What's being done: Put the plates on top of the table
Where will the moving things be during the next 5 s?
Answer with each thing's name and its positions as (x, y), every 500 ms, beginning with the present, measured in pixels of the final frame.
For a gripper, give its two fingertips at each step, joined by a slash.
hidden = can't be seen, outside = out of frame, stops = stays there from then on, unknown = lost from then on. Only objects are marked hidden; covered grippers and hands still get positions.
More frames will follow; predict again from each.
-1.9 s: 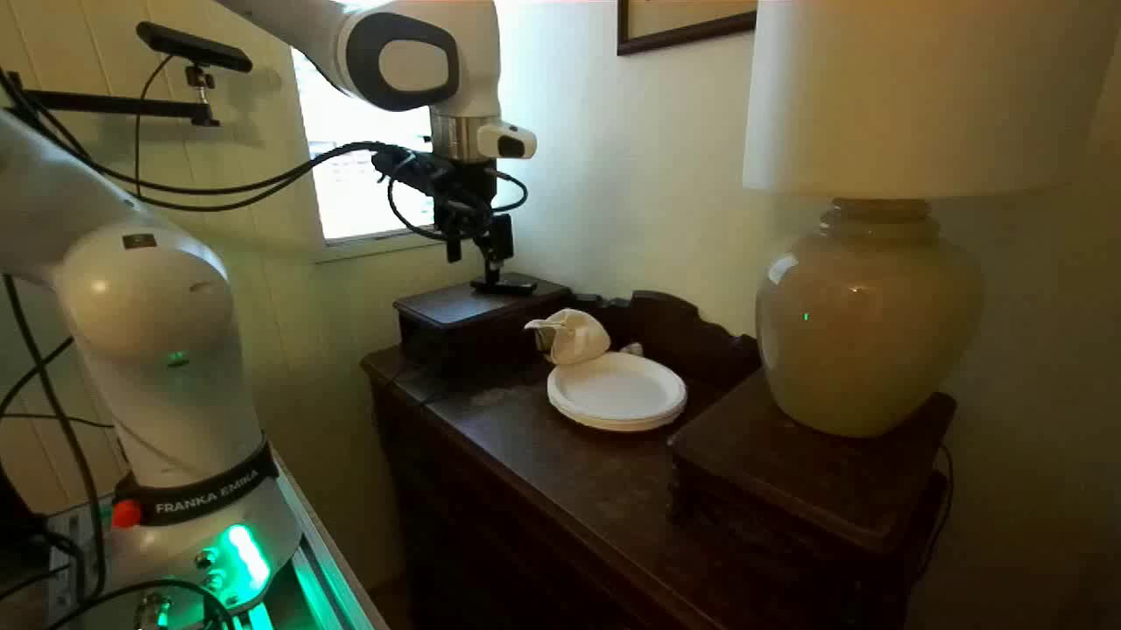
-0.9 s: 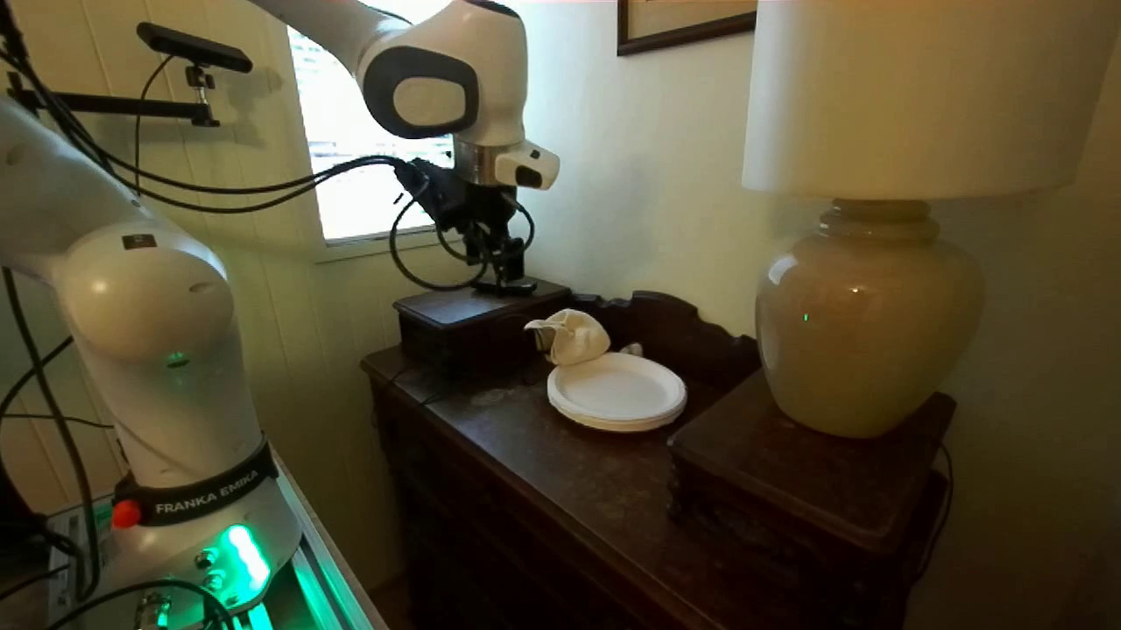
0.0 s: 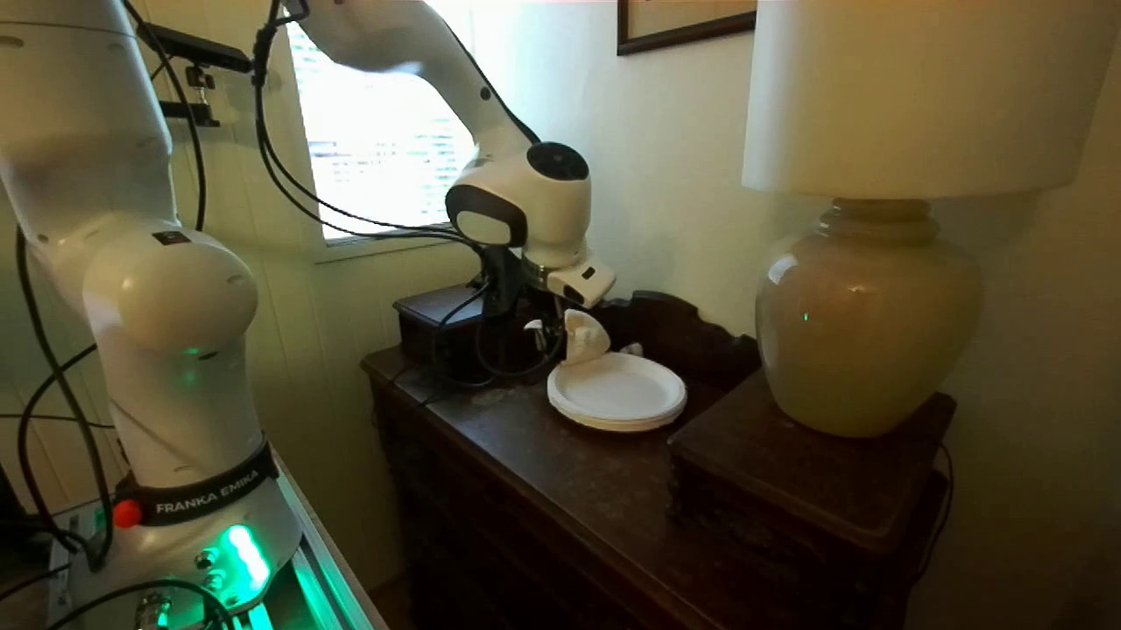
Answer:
stack of white plates: (617, 390) (617, 390) (617, 390) (617, 390) (617, 390) (617, 390) (618, 390) (622, 385) (620, 378) (597, 376) (547, 366)
gripper: (553, 362)/(547, 322) (560, 383)/(559, 342) (596, 421)/(598, 379) (604, 443)/(608, 401) (608, 439)/(611, 399) (606, 441)/(610, 415) (605, 446)/(610, 410) (613, 433)/(615, 418) (619, 404)/(619, 397) (592, 402)/(593, 396) (546, 396)/(547, 390)

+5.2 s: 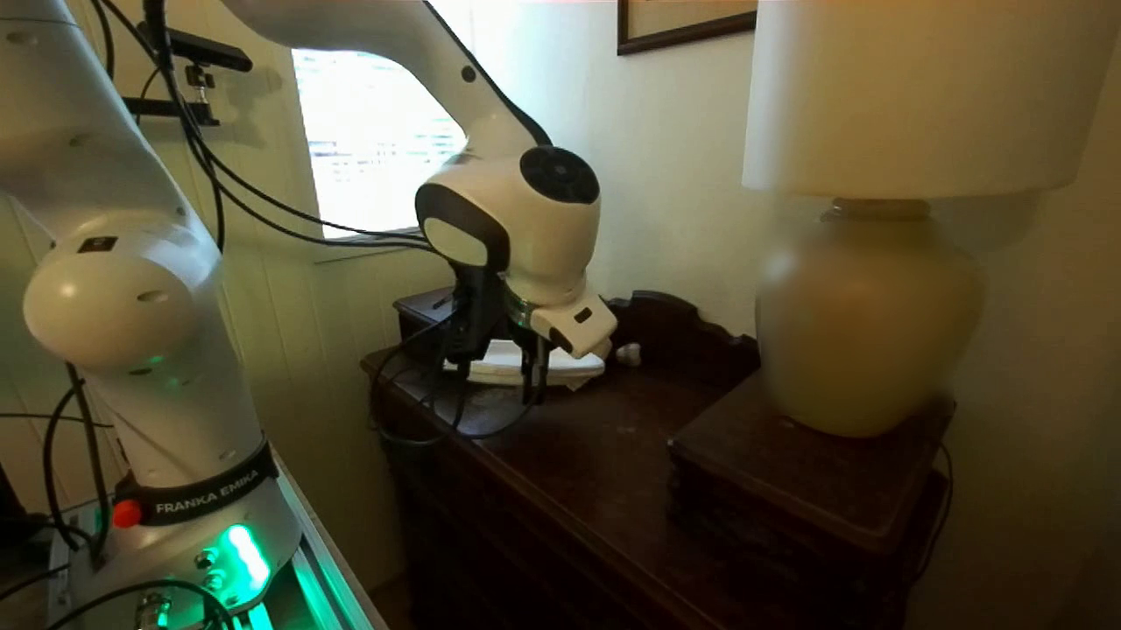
stack of white plates: (524, 360) (496, 314) (469, 267) (447, 229) (450, 230) (449, 237) (452, 255) (455, 274) (455, 283) stops
gripper: (530, 386)/(530, 379) (494, 326)/(494, 319) (494, 251)/(493, 245) (475, 259)/(473, 253) (478, 259)/(477, 253) (478, 262)/(477, 256) (486, 291)/(485, 286) (484, 299)/(482, 294) (486, 301)/(484, 296) (495, 316)/(485, 294) (513, 310)/(493, 282)

